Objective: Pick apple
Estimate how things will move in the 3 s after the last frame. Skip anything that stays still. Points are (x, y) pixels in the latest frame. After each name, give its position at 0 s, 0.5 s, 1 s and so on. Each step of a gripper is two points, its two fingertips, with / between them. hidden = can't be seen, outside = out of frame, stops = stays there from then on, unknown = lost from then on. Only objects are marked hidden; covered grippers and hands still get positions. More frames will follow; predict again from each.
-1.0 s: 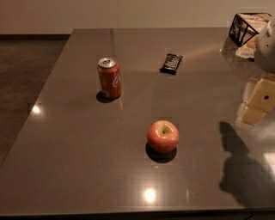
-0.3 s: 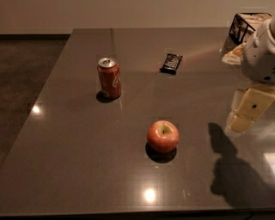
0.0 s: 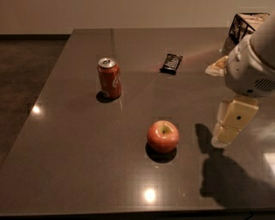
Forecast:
red apple: (163, 137) (163, 137) (163, 137) (163, 137) (166, 129) (169, 117) (172, 106)
robot gripper: (217, 144)/(207, 71) (197, 157)/(185, 85) (180, 168)/(168, 98) (170, 171)/(159, 109) (168, 160)/(157, 107) (169, 142)/(160, 99) (170, 125)/(163, 91)

